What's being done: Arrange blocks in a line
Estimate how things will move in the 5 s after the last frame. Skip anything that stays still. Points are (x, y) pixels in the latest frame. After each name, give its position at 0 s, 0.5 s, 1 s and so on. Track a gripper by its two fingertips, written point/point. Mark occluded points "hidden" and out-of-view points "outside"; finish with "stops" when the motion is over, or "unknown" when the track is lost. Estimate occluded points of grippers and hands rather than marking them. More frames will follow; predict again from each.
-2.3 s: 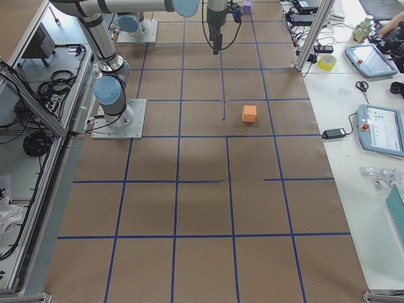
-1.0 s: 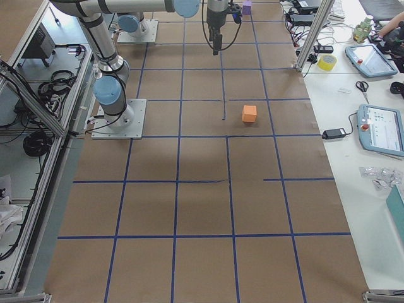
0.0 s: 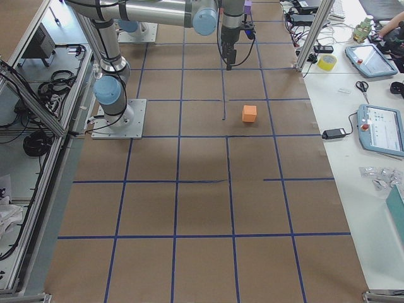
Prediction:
orange block: (249, 114) (249, 114) (249, 114) (249, 114) (249, 114) (249, 108) (248, 91) (247, 75) (244, 68) (241, 60) (240, 58)
left gripper: (229, 70)/(229, 62) (243, 85)/(244, 77) (251, 100)/(251, 92) (256, 113)/(255, 104) (253, 117)/(253, 108) (251, 113)/(251, 105) (250, 95)/(250, 88) (249, 79)/(248, 72) (245, 72)/(245, 65) (242, 64)/(241, 57) (243, 58)/(242, 51)

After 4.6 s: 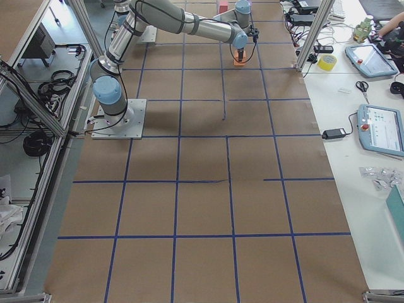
orange block: (240, 58) (240, 58) (240, 58) (240, 58) (240, 58) (240, 58) (240, 58) (242, 56) (243, 32) (244, 6) (241, 5)
left gripper: (241, 62)/(241, 55) (244, 56)/(243, 49) (243, 54)/(243, 46) (237, 58)/(237, 50) (231, 62)/(231, 55) (225, 60)/(225, 53) (219, 56)/(219, 49) stops
right gripper: outside outside outside outside (246, 28)/(246, 22) (245, 42)/(245, 35) (244, 58)/(244, 51) (244, 59)/(244, 53) (245, 35)/(245, 30) (246, 8)/(246, 4) (243, 7)/(242, 3)

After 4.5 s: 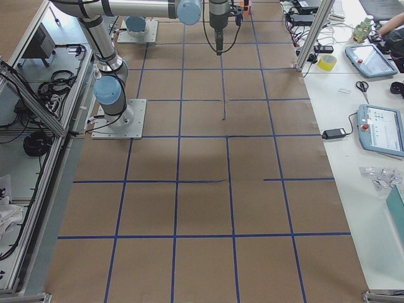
orange block: (244, 5) (241, 5) (238, 5) (236, 6) stops
right gripper: (246, 8)/(246, 3) (243, 7)/(242, 3) (239, 7)/(239, 2) (237, 8)/(237, 3) (237, 10)/(237, 5) (237, 10)/(237, 5) (237, 10)/(237, 4) outside outside outside outside

